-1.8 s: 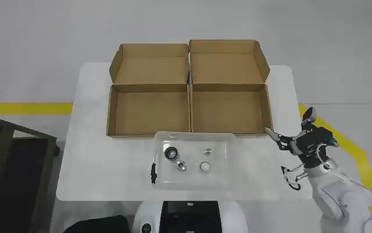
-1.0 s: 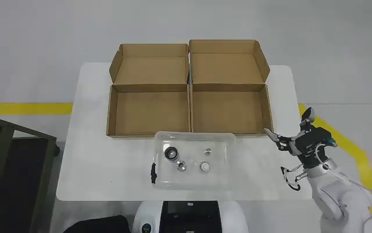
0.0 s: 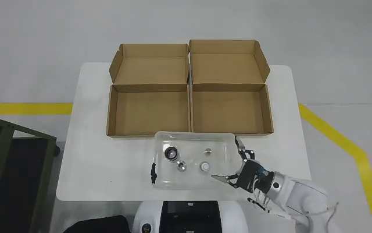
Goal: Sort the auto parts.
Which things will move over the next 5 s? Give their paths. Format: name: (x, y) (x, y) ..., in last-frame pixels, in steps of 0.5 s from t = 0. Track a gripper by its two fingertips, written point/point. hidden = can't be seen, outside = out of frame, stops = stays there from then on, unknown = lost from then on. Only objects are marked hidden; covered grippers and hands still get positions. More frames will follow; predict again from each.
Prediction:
white plastic bottle: (205, 167) (205, 167) (205, 166) (205, 164) (205, 162) (208, 151) (216, 126) (223, 101) (220, 101) (214, 107) (209, 112)
robot's right gripper: (211, 178)/(232, 138) (201, 188)/(215, 146) (199, 188)/(210, 150) (200, 178)/(207, 155) (200, 171)/(203, 160) (200, 163)/(204, 151) (199, 139)/(205, 127) (219, 103)/(227, 91) (230, 88)/(237, 75) (213, 99)/(221, 87) (204, 115)/(211, 106)

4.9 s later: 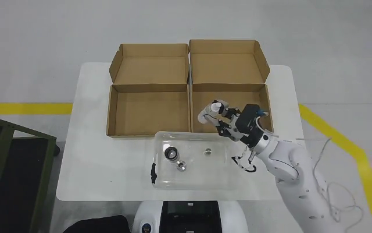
robot's right gripper: (205, 114)/(212, 104) (206, 112)/(213, 104) (202, 110)/(209, 103) (200, 112)/(209, 102) (201, 118)/(224, 90) (199, 144)/(218, 105) (200, 173)/(213, 132) (201, 175)/(211, 138) (202, 170)/(210, 141) (203, 161)/(208, 145) (201, 150)/(202, 147)

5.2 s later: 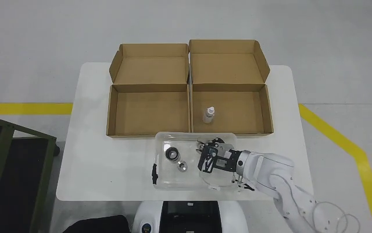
small amber and silver part: (201, 146) (193, 135) (190, 125) (195, 117) (201, 114) (215, 116) (231, 118) (228, 114) (224, 114) stops
robot's right gripper: (197, 147)/(198, 144) (191, 133)/(192, 129) (188, 128)/(190, 123) (195, 121)/(197, 116) (199, 115)/(202, 111) (213, 117)/(215, 114) (227, 117)/(229, 115) (223, 114)/(225, 112) (220, 114)/(224, 110) (218, 112)/(227, 102) (218, 110)/(233, 91)

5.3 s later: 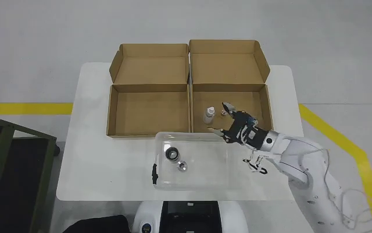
silver metal bushing: (183, 167) (183, 167) (183, 167) (183, 167) (183, 167) (182, 166) (182, 162) (183, 153) (186, 134) (191, 117) (194, 113)
robot's right gripper: (207, 130)/(223, 104) (187, 164)/(196, 134) (185, 172)/(191, 146) (183, 175)/(188, 150) (179, 177)/(183, 154) (179, 171)/(181, 160) (179, 167)/(181, 156) (178, 158)/(181, 146) (177, 139)/(183, 125) (184, 122)/(192, 106) (187, 119)/(195, 102)

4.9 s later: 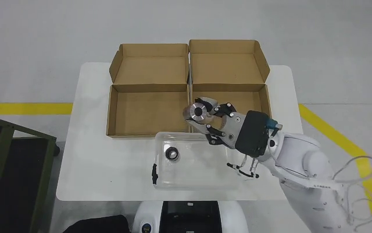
silver metal bushing: (195, 112) (189, 116) (179, 126) (168, 128) (157, 123) (150, 121) (148, 119) hidden hidden hidden hidden
robot's right gripper: (187, 119)/(195, 102) (182, 123)/(188, 106) (170, 135)/(175, 121) (164, 136)/(168, 124) (152, 127)/(156, 116) (146, 124)/(150, 114) (146, 122)/(150, 113) (146, 117)/(149, 107) (148, 121)/(152, 110) (138, 120)/(148, 90) (139, 138)/(148, 96)

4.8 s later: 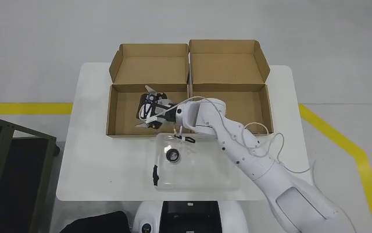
dark metal cylinder: (173, 156) (173, 156) (173, 156) (173, 156) (173, 156) (171, 154) (172, 147) (174, 139) (178, 128) (187, 115) (187, 116)
robot's right gripper: (137, 128)/(147, 89) (147, 159)/(154, 114) (165, 179)/(169, 135) (171, 181)/(175, 142) (171, 173)/(175, 144) (169, 160)/(172, 144) (167, 159)/(170, 142) (169, 151)/(175, 133) (170, 138)/(178, 118) (181, 124)/(191, 101) (182, 123)/(191, 102)

